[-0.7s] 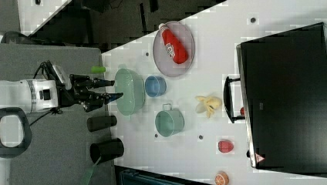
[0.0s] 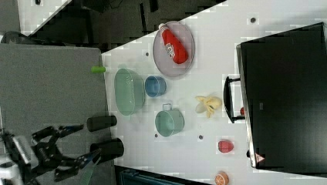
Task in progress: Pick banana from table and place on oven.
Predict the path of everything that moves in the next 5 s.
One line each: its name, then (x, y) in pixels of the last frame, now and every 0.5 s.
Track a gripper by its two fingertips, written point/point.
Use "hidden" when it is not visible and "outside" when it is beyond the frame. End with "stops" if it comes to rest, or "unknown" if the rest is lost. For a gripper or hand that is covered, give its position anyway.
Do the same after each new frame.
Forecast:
peeled yellow toy banana: (208, 105) (208, 105) (208, 105) (209, 105) (209, 106) (194, 102) (172, 96) (150, 91) (185, 99) (252, 114) (261, 111)
black two-finger gripper: (83, 127)/(101, 150) (134, 114)/(148, 135) (181, 103)/(192, 121) (192, 104)/(201, 119) (203, 106)/(209, 116) (190, 102)/(195, 111) (166, 97)/(171, 105) (141, 91)/(147, 100) (176, 98)/(180, 108) (242, 111)/(246, 124) (243, 108)/(252, 124)

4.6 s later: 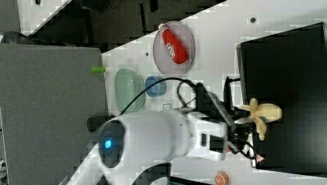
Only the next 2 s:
peeled yellow toy banana: (261, 115) (261, 111) (261, 106) (261, 101) (261, 101)
black two-finger gripper: (250, 113)/(254, 126) (243, 107)/(251, 124) (235, 102)/(249, 121) (216, 96)/(234, 118) (130, 92)/(146, 108)

